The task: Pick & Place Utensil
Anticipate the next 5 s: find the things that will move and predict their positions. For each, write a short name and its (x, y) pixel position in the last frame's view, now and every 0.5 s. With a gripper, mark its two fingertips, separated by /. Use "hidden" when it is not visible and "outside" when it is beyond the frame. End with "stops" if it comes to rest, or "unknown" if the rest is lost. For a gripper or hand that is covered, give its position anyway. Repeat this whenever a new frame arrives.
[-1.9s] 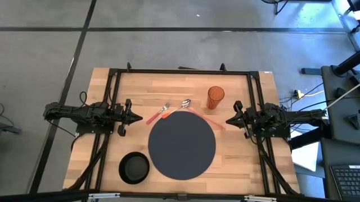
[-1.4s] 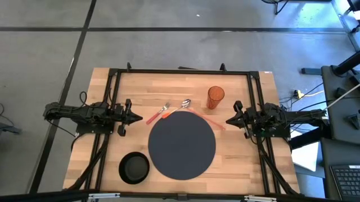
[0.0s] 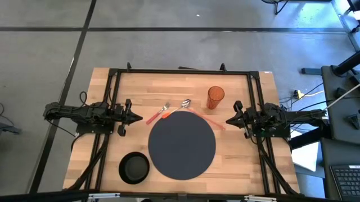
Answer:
robot's left gripper: (143, 118)/(142, 118) (142, 118)/(142, 118) (142, 116)/(142, 117) (141, 115)/(141, 115) (140, 104)/(140, 104) (146, 111)/(146, 112) (152, 131)/(152, 131) (148, 164)/(148, 165) (149, 176)/(150, 177) (141, 179)/(141, 179) (135, 174)/(137, 179)

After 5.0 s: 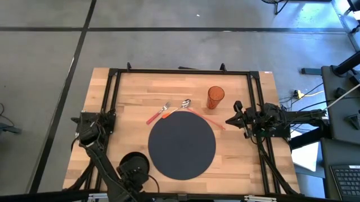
black bowl: (134, 168) (134, 168) (134, 168) (134, 167) (134, 166) (133, 164) (136, 165) (138, 164) (150, 157) (175, 139) (184, 140)
robot's left gripper: (135, 174)/(137, 179) (138, 175)/(140, 184) (136, 177)/(139, 185) (134, 175)/(138, 183) (137, 175)/(140, 181) (139, 179)/(140, 179) (142, 180)/(142, 180) (143, 180)/(143, 180) (152, 175)/(152, 175) (178, 152)/(178, 152) (182, 155)/(182, 155)

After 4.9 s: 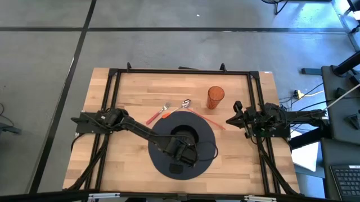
robot's left gripper: (182, 153)/(182, 153) (181, 157)/(181, 157) (181, 157)/(181, 159) (183, 158)/(183, 164) (178, 152)/(178, 154) (185, 152)/(185, 152) (215, 104)/(215, 104) (202, 93)/(202, 93) (148, 97)/(148, 97) (146, 103)/(146, 103) (145, 110)/(145, 110)
robot's right gripper: (226, 123)/(226, 122) (227, 123)/(226, 122) (227, 123)/(226, 122) (227, 123)/(226, 122) (226, 122)/(226, 122) (225, 115)/(225, 115) stops

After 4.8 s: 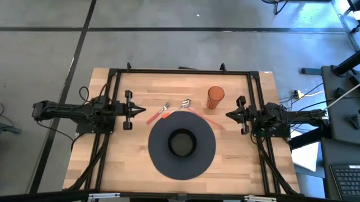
robot's left gripper: (146, 109)/(146, 109) (143, 109)/(143, 109) (139, 110)/(139, 110) (140, 103)/(140, 104) stops
robot's right gripper: (226, 115)/(226, 115) (226, 114)/(226, 113) (227, 113)/(227, 113) (226, 111)/(226, 110) (226, 110)/(226, 109) (227, 108)/(227, 107) (227, 104)/(227, 104) (216, 99)/(216, 98) (214, 97)/(216, 93) (213, 101)/(215, 93) (213, 104)/(215, 96)

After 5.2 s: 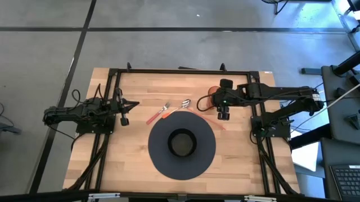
robot's right gripper: (213, 104)/(214, 96) (217, 102)/(218, 94) (218, 99)/(218, 92) (215, 100)/(217, 93) (212, 103)/(213, 95) (215, 103)/(216, 95) (213, 103)/(214, 96) (214, 102)/(215, 97) (215, 99)/(215, 99) (215, 96)/(215, 96) (222, 100)/(222, 100)

